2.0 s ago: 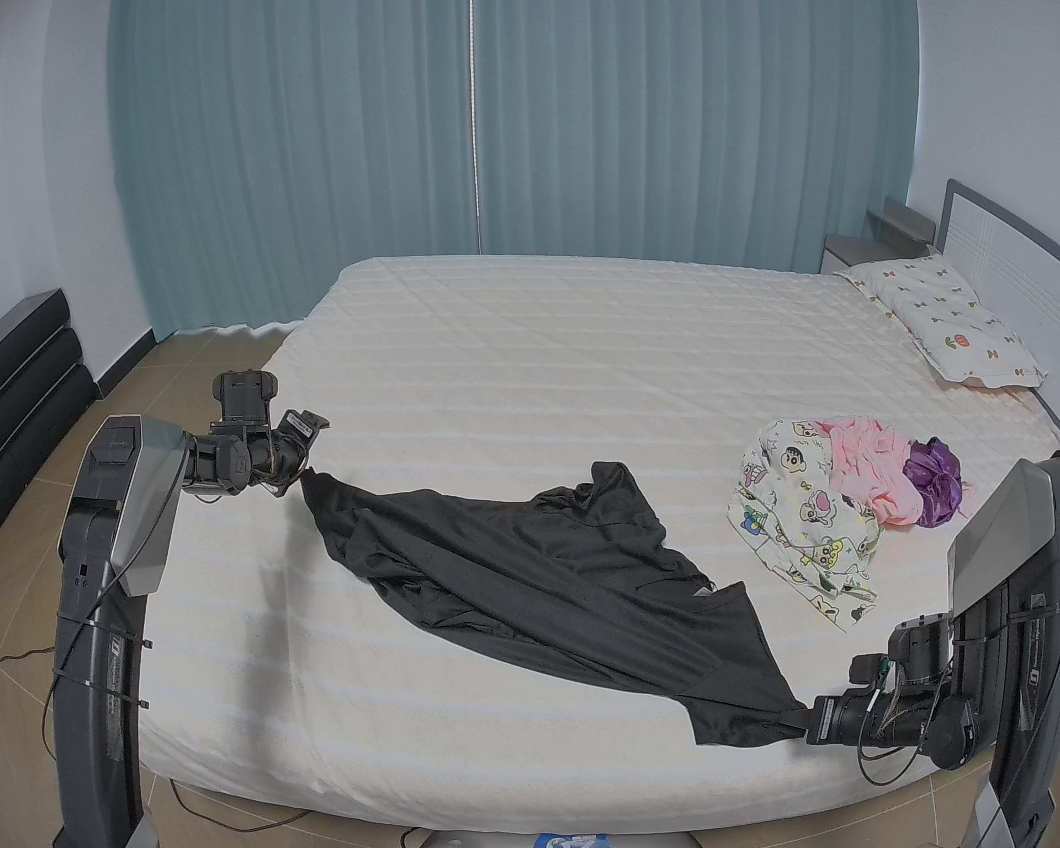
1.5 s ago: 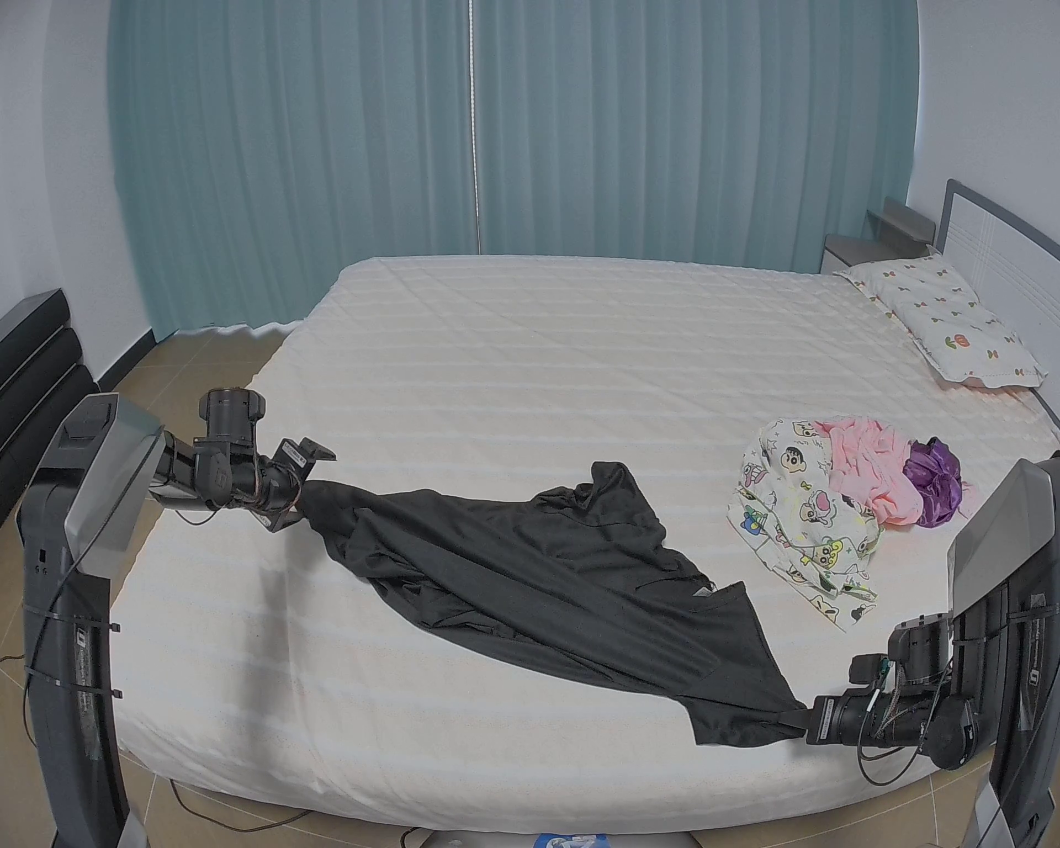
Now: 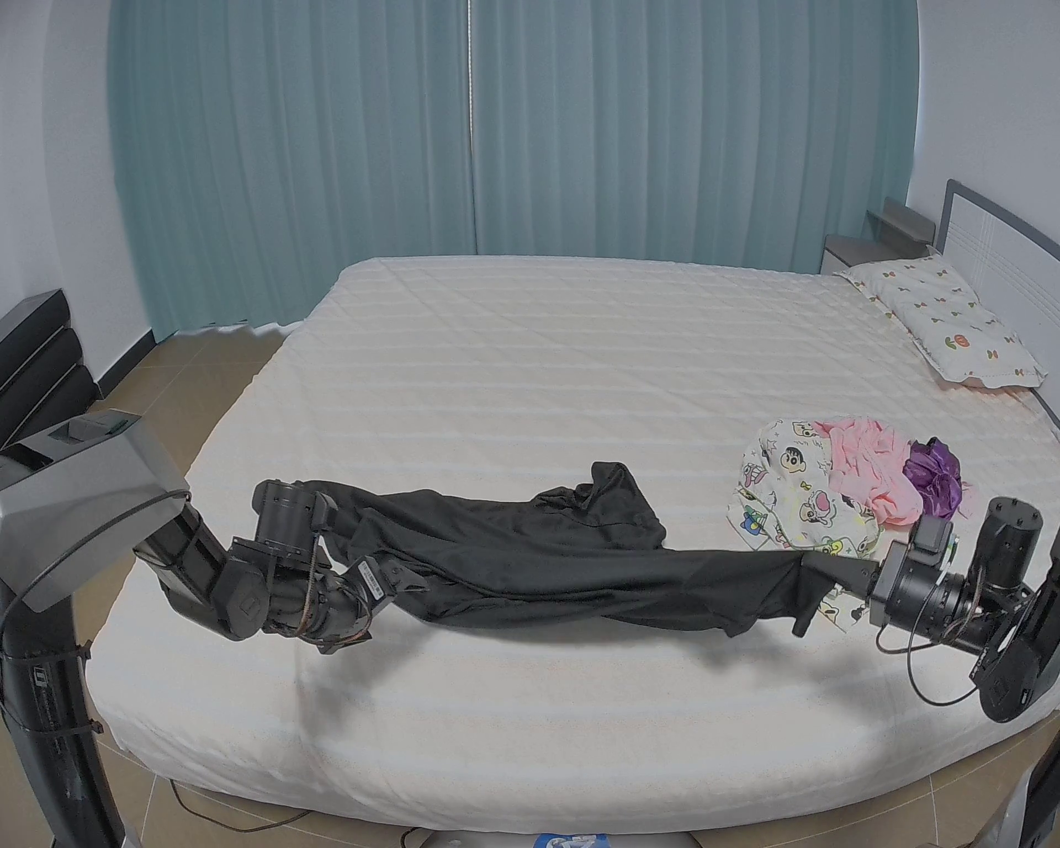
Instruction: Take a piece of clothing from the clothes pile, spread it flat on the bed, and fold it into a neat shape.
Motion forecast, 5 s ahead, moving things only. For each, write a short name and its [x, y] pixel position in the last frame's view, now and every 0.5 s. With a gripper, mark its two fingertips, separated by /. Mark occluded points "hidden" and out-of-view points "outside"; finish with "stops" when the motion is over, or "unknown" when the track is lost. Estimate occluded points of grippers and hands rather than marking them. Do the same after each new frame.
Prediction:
black T-shirt: [556, 558] [556, 556] [556, 565] [556, 567] [556, 569] [552, 573] [548, 578] [535, 597] [523, 616] stops
robot's left gripper: [377, 634]/[433, 587] [391, 611]/[452, 567] [403, 632]/[473, 614] [417, 609]/[487, 608] [456, 602]/[461, 602] [434, 627]/[438, 627] [347, 651]/[351, 651] [298, 708]/[302, 708] [289, 744]/[295, 744] [253, 749]/[323, 741] [293, 671]/[359, 646]
robot's right gripper: [812, 542]/[812, 544] [820, 537]/[820, 539] [810, 558]/[810, 560] [806, 562]/[807, 563] [805, 564]/[805, 566] [806, 567]/[806, 569] [807, 586]/[808, 587] [802, 633]/[803, 634] [785, 682]/[787, 683] [747, 719]/[788, 714] [783, 670]/[822, 670]

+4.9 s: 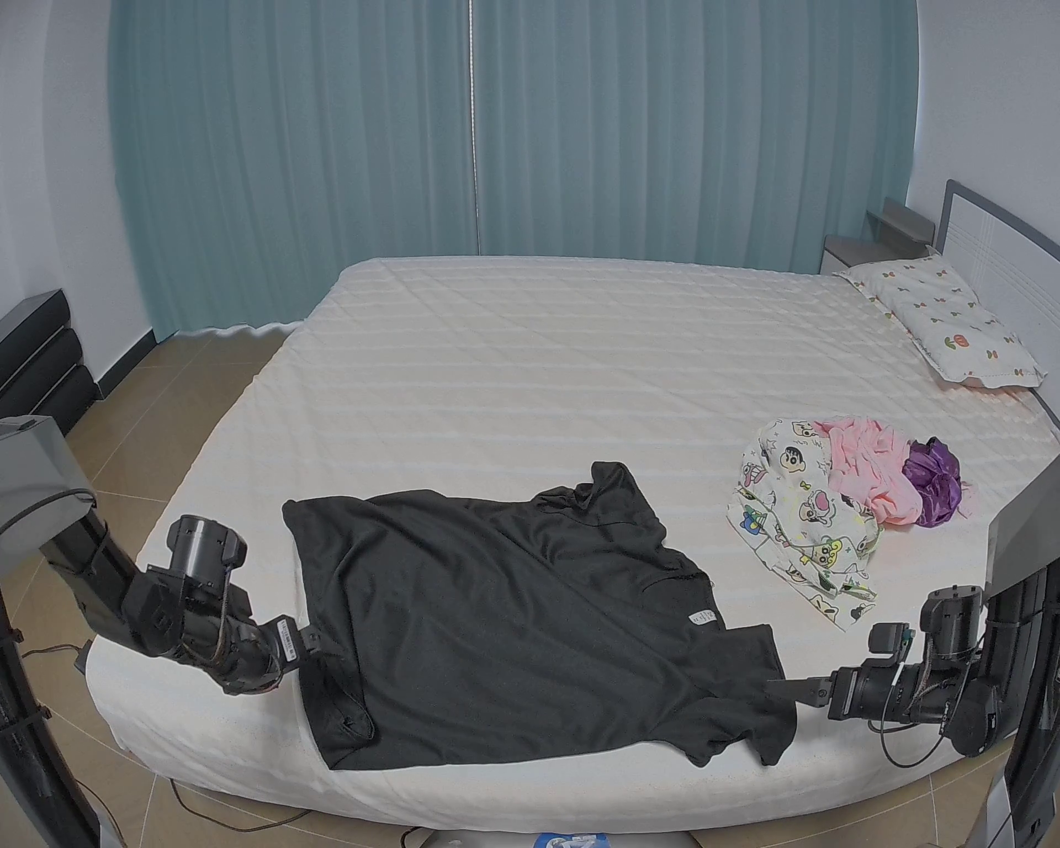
robot's left gripper: [282, 677]/[346, 649] [300, 697]/[376, 695] [222, 717]/[295, 713] [203, 719]/[265, 696] [223, 671]/[263, 615] [217, 686]/[260, 635] [218, 682]/[260, 630] [235, 587]/[275, 529] [291, 531]/[332, 478] [307, 541]/[348, 493] [300, 534]/[340, 487]
robot's right gripper: [775, 678]/[814, 676] [793, 660]/[831, 663] [781, 626]/[819, 634] [698, 567]/[744, 579] [655, 545]/[706, 561] [656, 539]/[670, 543] [694, 502]/[697, 503] [719, 486]/[722, 488] [724, 505]/[727, 507] stops

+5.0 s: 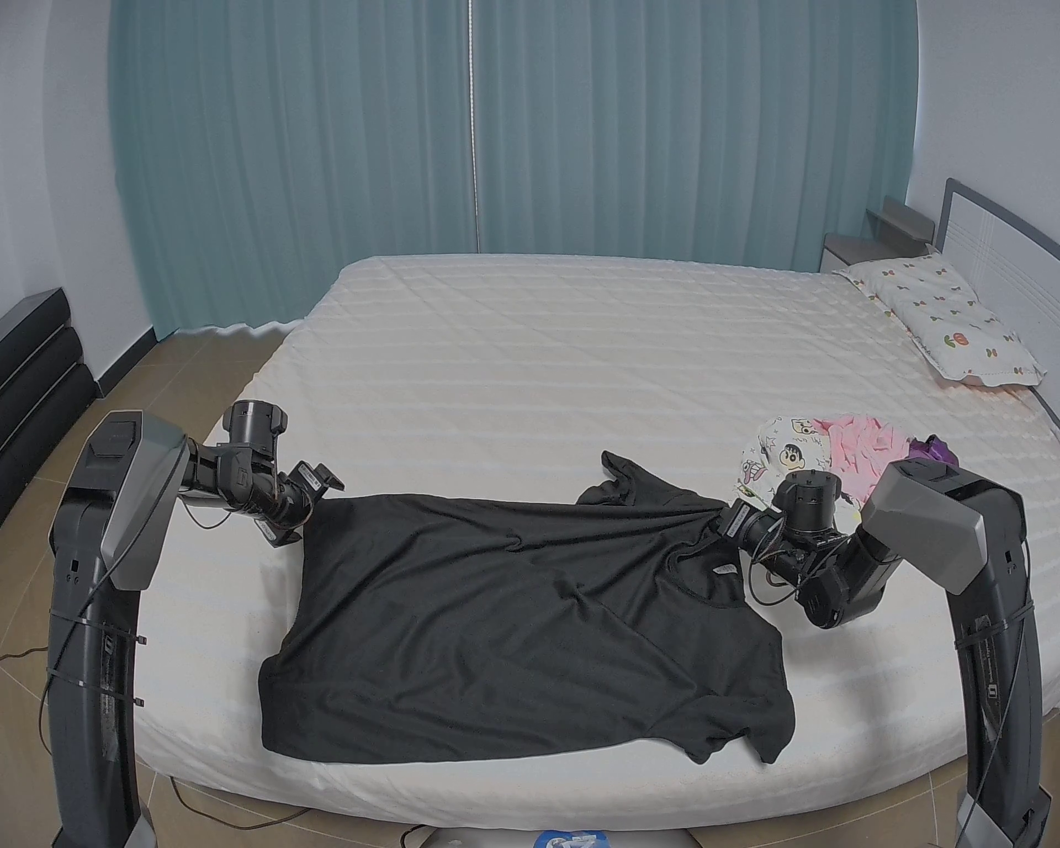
black T-shirt: [523, 624] [523, 624] [527, 618] [532, 585] [532, 595] stops
robot's left gripper: [300, 534]/[340, 487] [308, 527]/[334, 496] [319, 500]/[322, 498] [311, 457]/[313, 454] [310, 474]/[322, 456] [295, 508]/[329, 459] [283, 567]/[319, 514] [269, 677]/[316, 629] [264, 692]/[315, 651] [270, 712]/[326, 677] [295, 698]/[298, 695]
robot's right gripper: [728, 508]/[731, 509] [727, 508]/[730, 510] [730, 481]/[732, 483] [751, 441]/[753, 443] [731, 464]/[747, 475] [725, 474]/[767, 500] [762, 502]/[805, 531] [779, 618]/[824, 643] [779, 635]/[821, 660] [775, 671]/[819, 694] [773, 676]/[813, 702]

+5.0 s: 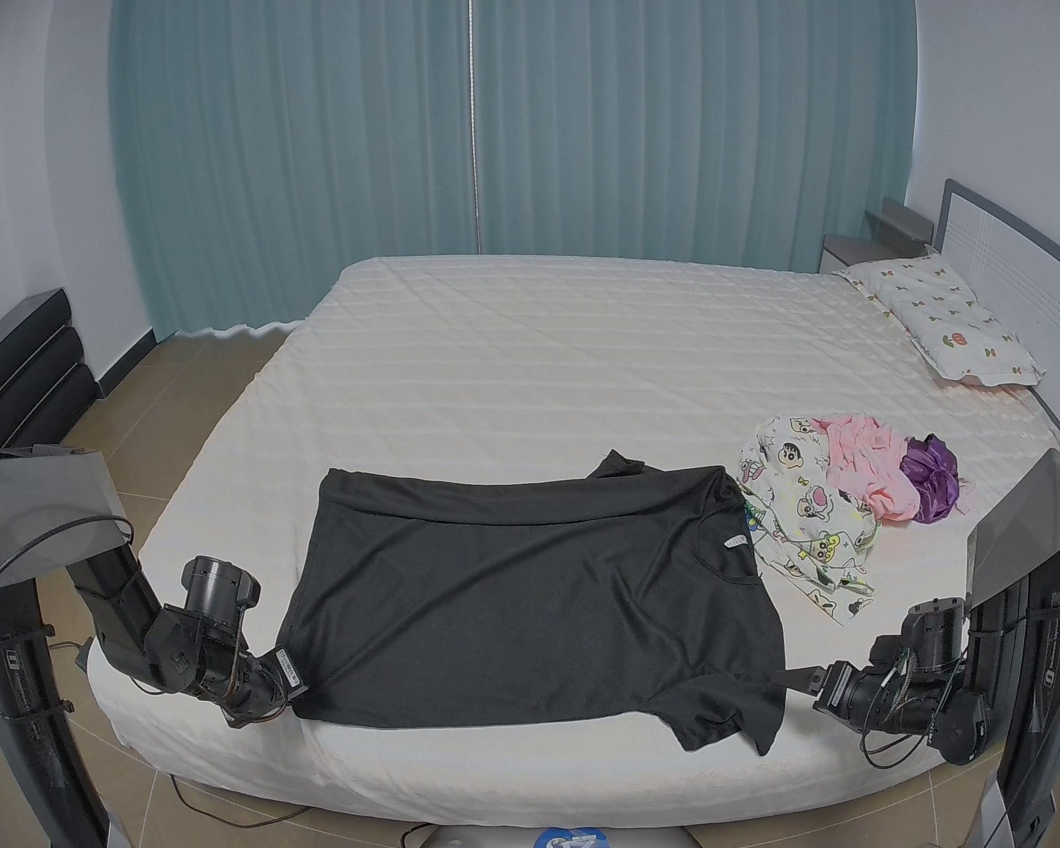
robot's left gripper: [295, 698]/[298, 695] [276, 690]/[279, 687] [275, 700]/[278, 697] [270, 719]/[273, 717] [273, 693]/[276, 690] [275, 695]/[278, 692] [275, 694]/[278, 692] [275, 694]/[279, 691] [274, 692]/[277, 690] [268, 694]/[271, 691] [257, 709]/[261, 708]
robot's right gripper: [773, 676]/[813, 702] [726, 659]/[771, 678] [752, 671]/[754, 672] [787, 649]/[789, 651] [775, 602]/[777, 603] [754, 608]/[790, 633] [729, 677]/[771, 688] [730, 684]/[741, 686] [724, 665]/[727, 665] [761, 699]/[764, 699] [782, 731]/[785, 731]

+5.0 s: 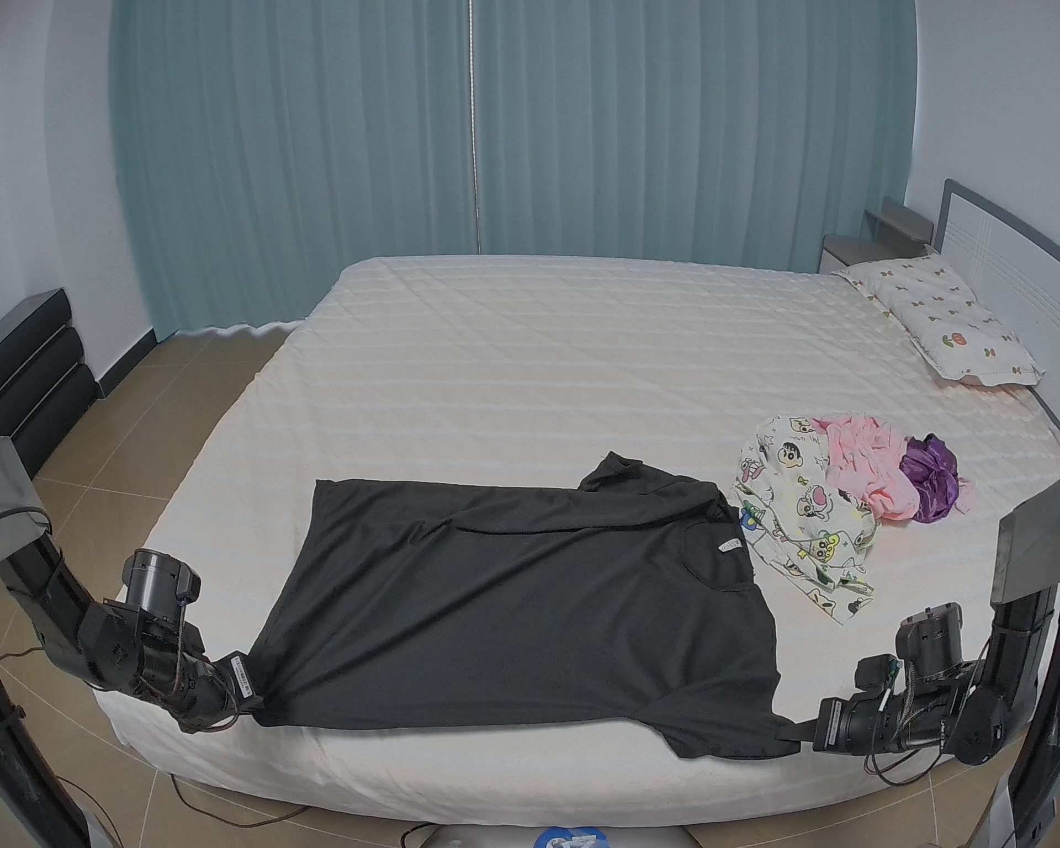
black T-shirt: [532, 608] [528, 629] [527, 640] [528, 650] [530, 645] [533, 622] [530, 618] stops
robot's left gripper: [257, 709]/[261, 708] [254, 748]/[258, 747] [252, 783]/[257, 783] [255, 799]/[259, 798] [247, 728]/[251, 727] [249, 695]/[253, 693] [257, 667]/[261, 665] [270, 660]/[273, 658] [280, 656]/[285, 652] [252, 678]/[309, 638] [248, 686]/[305, 645]
robot's right gripper: [782, 731]/[785, 731] [807, 762]/[810, 762] [823, 781]/[826, 781] [829, 771]/[832, 770] [830, 696]/[833, 696] [818, 628]/[821, 628] [786, 596]/[789, 597] [764, 573]/[767, 574] [745, 575]/[748, 576] [755, 587]/[758, 589] [742, 652]/[787, 666]

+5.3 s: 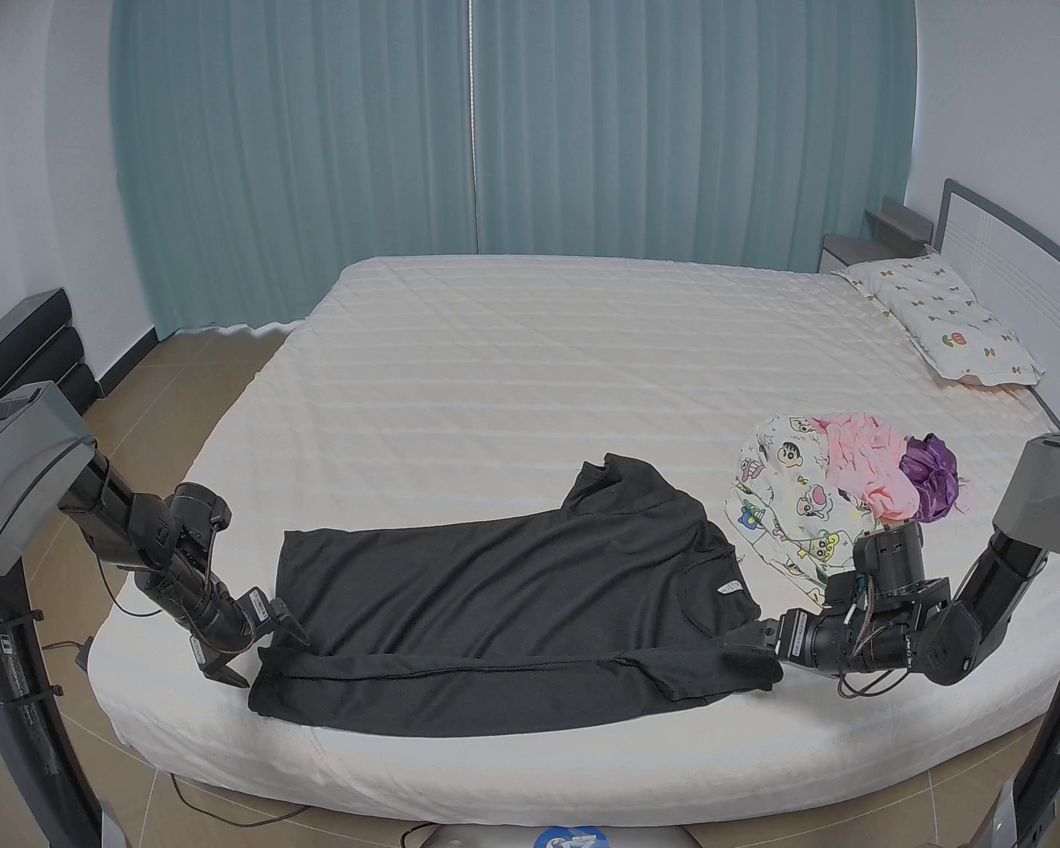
robot's right gripper: [728, 632]/[781, 652] [712, 620]/[761, 646] [743, 630]/[746, 632] [746, 610]/[748, 612] [735, 588]/[776, 621] [701, 644]/[751, 673] [694, 647]/[746, 678] [682, 642]/[736, 675] [684, 637]/[741, 669] [686, 641]/[743, 673] [717, 661]/[720, 663]

